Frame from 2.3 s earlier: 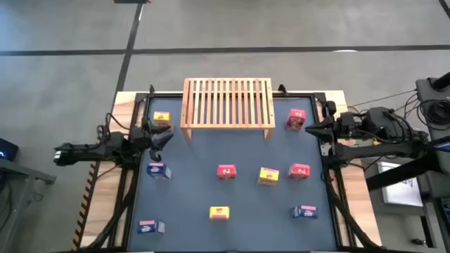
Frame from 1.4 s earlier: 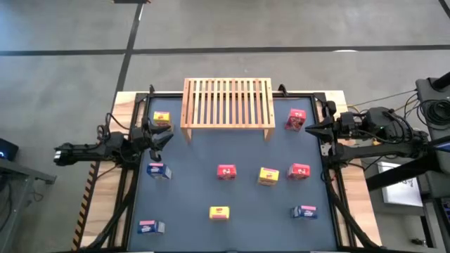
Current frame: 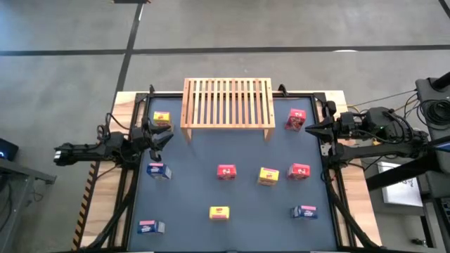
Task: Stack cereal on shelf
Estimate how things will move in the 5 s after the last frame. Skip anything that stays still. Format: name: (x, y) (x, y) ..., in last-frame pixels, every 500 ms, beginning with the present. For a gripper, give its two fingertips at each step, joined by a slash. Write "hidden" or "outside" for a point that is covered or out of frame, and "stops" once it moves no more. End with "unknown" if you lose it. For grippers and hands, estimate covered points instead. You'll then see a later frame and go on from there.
robot's right gripper: (293, 133)/(293, 133) (293, 133)/(293, 133) (293, 133)/(293, 133) (293, 133)/(293, 133) (293, 122)/(293, 122) (295, 130)/(295, 130) (305, 147)/(306, 146) (298, 155)/(300, 148) (294, 160)/(296, 152) stops

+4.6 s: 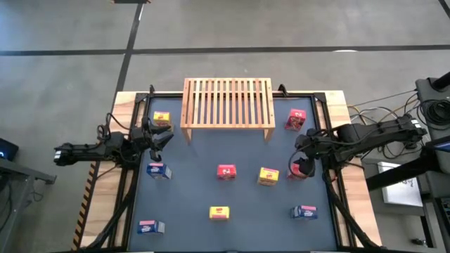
robot's right gripper: (295, 162)/(297, 152) (294, 164)/(298, 151) (293, 164)/(298, 151) (299, 150)/(296, 137) (325, 139)/(319, 125) (332, 142)/(323, 129) (332, 143)/(323, 127) (331, 147)/(320, 126) (331, 148)/(319, 128) (327, 150)/(316, 130) (323, 145)/(315, 126)

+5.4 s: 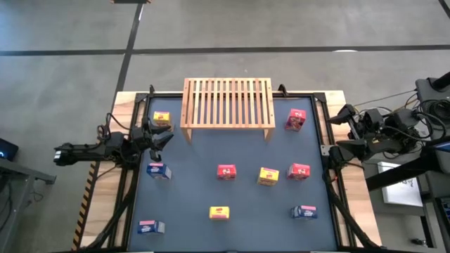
robot's right gripper: (321, 146)/(314, 127) (317, 147)/(311, 129) (300, 152)/(300, 136) (296, 163)/(299, 148) (299, 169)/(302, 154) (300, 175)/(304, 158) (302, 174)/(306, 158) (300, 176)/(304, 159) (300, 175)/(303, 161) stops

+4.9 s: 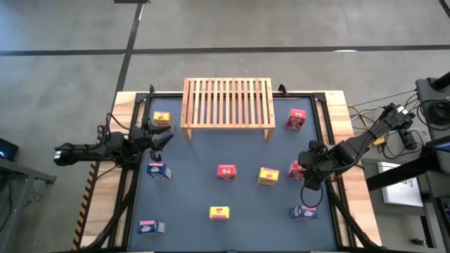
red cereal box: (298, 171) (296, 170) (292, 162) (285, 162) stops
robot's right gripper: (301, 172)/(302, 163) (298, 172)/(299, 163) (293, 164)/(294, 154) (287, 151)/(288, 141) (281, 147)/(282, 136) (288, 153)/(290, 143) (294, 160)/(294, 151) (290, 166)/(290, 157) stops

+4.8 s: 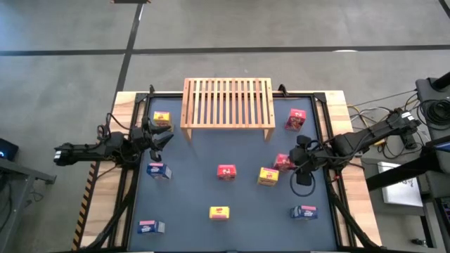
red cereal box: (284, 163) (284, 163) (283, 163) (283, 163) (283, 163) (283, 162) (283, 158) (278, 150) (268, 140) (260, 123) (251, 106)
robot's right gripper: (288, 168)/(289, 159) (288, 170)/(288, 157) (288, 167)/(290, 151) (287, 167)/(289, 152) (287, 166)/(289, 155) (288, 164)/(289, 157) (289, 162)/(290, 156) (288, 152)/(288, 145) (272, 141)/(272, 133) (261, 114)/(262, 106) (259, 106)/(260, 99)

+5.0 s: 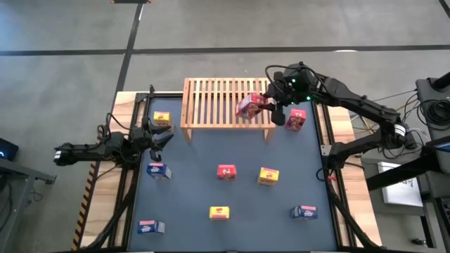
red cereal box: (251, 106) (255, 98) (257, 93) (262, 85) (262, 80) (262, 81) stops
robot's right gripper: (259, 106)/(260, 99) (263, 99)/(264, 92) (264, 93)/(265, 86) (269, 85)/(270, 78) (269, 81)/(270, 74) (268, 82)/(269, 75) (268, 85)/(268, 78) (266, 83)/(267, 76) (268, 84)/(270, 78) (271, 85)/(272, 79) (267, 86)/(268, 80)

